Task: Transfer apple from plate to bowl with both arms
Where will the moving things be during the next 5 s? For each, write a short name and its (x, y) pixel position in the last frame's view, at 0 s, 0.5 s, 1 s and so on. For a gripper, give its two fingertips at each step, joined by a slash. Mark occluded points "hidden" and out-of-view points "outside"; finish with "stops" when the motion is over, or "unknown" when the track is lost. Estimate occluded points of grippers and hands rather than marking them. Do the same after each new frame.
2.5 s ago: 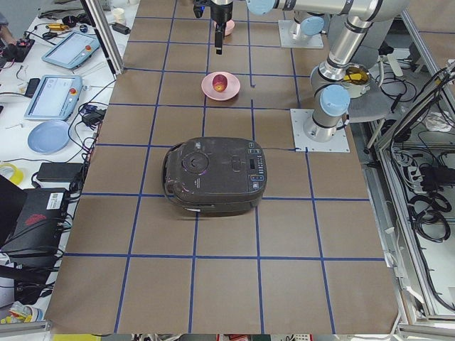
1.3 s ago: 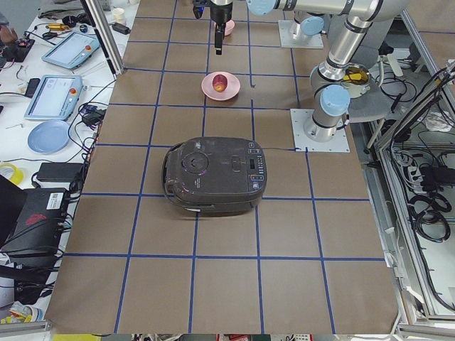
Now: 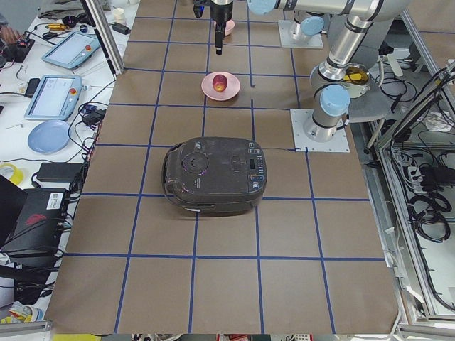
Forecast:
right gripper: (219, 54)/(219, 48) (219, 54)/(219, 48) (219, 54)/(219, 48) (219, 54)/(219, 48) (219, 54)/(219, 48) (218, 54)/(218, 48) (218, 54)/(218, 48) (217, 55)/(217, 49) (217, 62)/(217, 55) (220, 74)/(220, 66) (221, 83)/(221, 75)
left gripper: outside outside outside outside outside outside (225, 21)/(225, 17) (224, 23)/(224, 19) (224, 27)/(224, 23) (224, 31)/(224, 28) (225, 37)/(225, 34)

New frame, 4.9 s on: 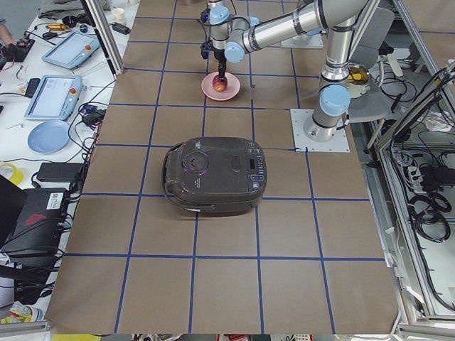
red apple: (220, 82) (220, 82) (220, 78) (220, 65) (221, 52) (223, 49) (228, 53) stops
right gripper: (222, 82)/(222, 75) (220, 85)/(220, 78) (220, 83)/(219, 76) (221, 70)/(221, 63) (223, 56)/(223, 51) (226, 52)/(226, 47) (231, 56)/(230, 51) (227, 49)/(226, 44) (222, 41)/(222, 36) (218, 33)/(218, 28) (213, 40)/(213, 35)
left gripper: (225, 34)/(225, 31) (226, 44)/(226, 41) (226, 49)/(226, 45) (225, 41)/(225, 37) (224, 33)/(224, 29) outside outside outside outside outside outside

